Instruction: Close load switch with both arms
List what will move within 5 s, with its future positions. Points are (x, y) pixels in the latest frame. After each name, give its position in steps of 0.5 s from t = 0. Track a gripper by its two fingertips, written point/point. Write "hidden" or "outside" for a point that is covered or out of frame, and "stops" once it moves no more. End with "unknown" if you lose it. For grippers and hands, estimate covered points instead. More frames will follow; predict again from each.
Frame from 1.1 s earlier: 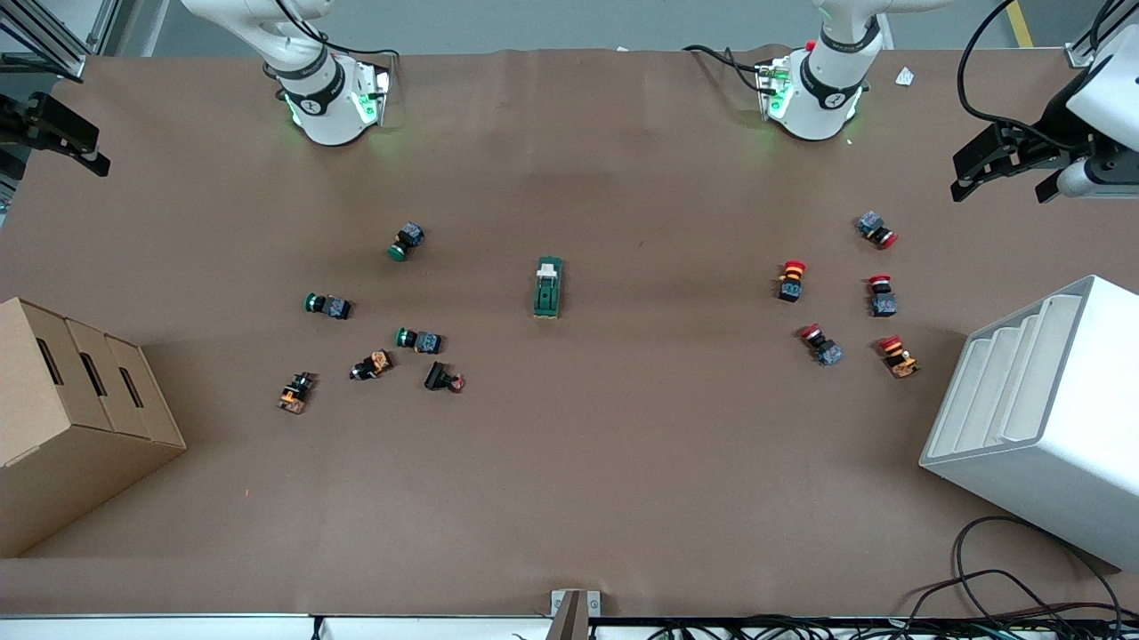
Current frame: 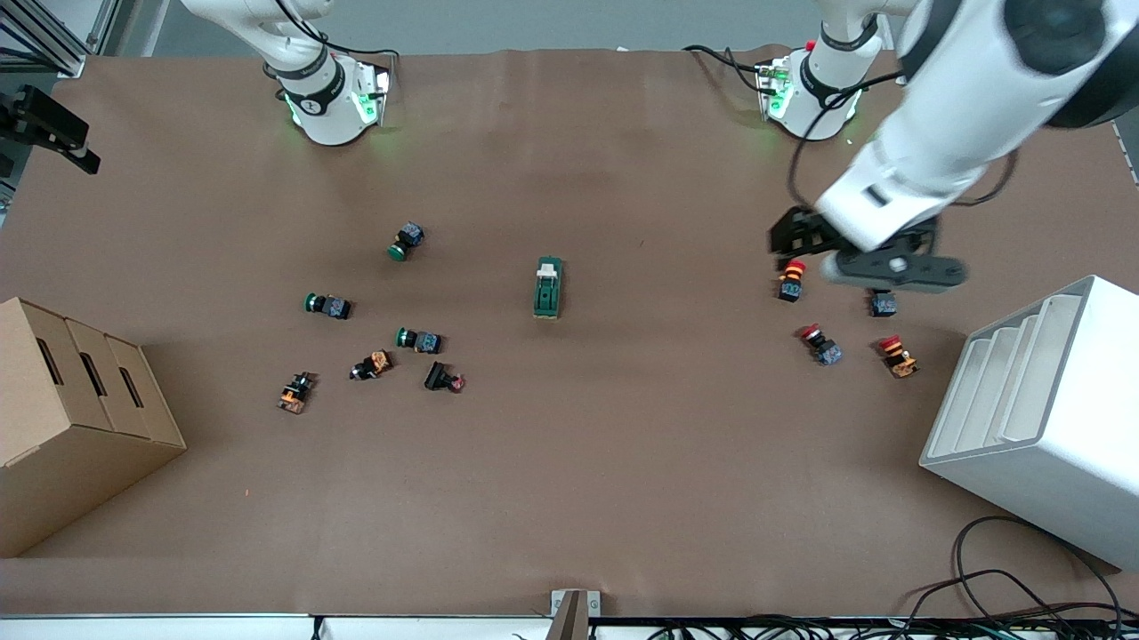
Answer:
robot's left gripper: (774, 268)/(844, 275) (599, 280)/(659, 275) (531, 256)/(581, 243) (517, 252)/(561, 242) (535, 248)/(577, 244) (531, 248)/(574, 248) stops
robot's right gripper: (13, 171)/(95, 168) (32, 191)/(111, 188) (59, 247)/(128, 249) (210, 247)/(258, 279) (404, 264)/(436, 305) (497, 265)/(525, 300) (532, 258)/(559, 289) (544, 265)/(568, 297) (547, 266)/(568, 301) (551, 290)/(570, 326) (548, 300)/(567, 336)

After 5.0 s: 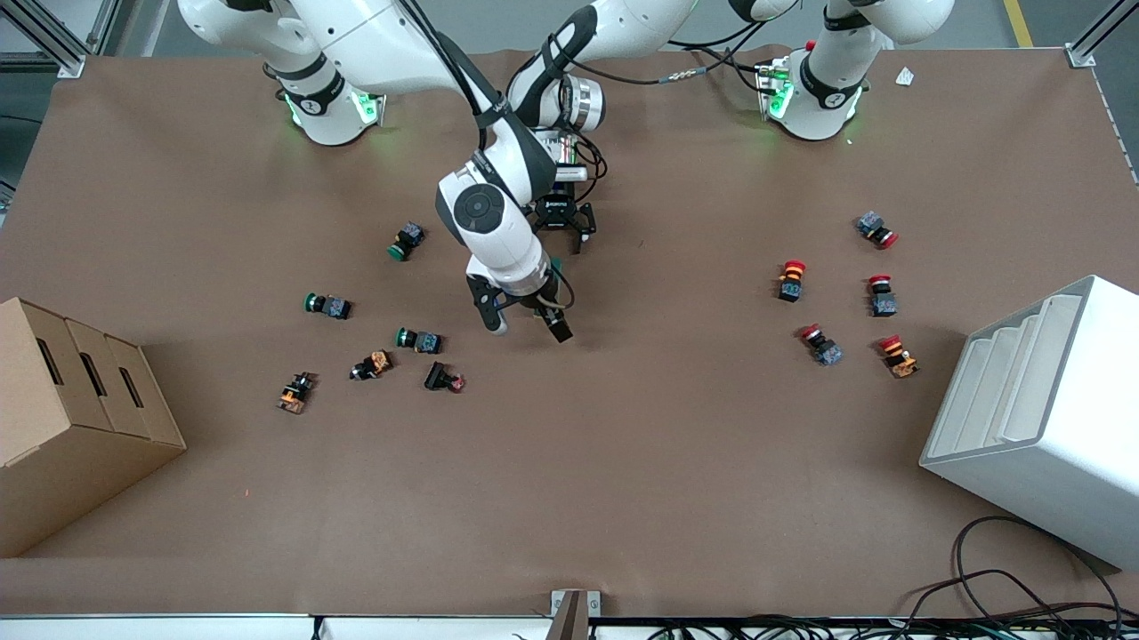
robot's left gripper: (535, 256)/(578, 256) (535, 256)/(578, 256) (536, 258)/(578, 257) (535, 262)/(578, 261) (523, 251)/(569, 246) (530, 250)/(582, 238) (603, 295)/(659, 271) (740, 316)/(809, 294) (896, 300)/(973, 290) (999, 243)/(1076, 236) (987, 215)/(1066, 215)
robot's right gripper: (548, 299)/(567, 336) (548, 311)/(567, 347) (521, 341)/(541, 378) (403, 369)/(443, 397) (203, 332)/(263, 339) (95, 269)/(164, 268) (41, 252)/(117, 252) (42, 251)/(119, 251) (35, 209)/(111, 207) (23, 168)/(99, 167) (5, 139)/(84, 138)

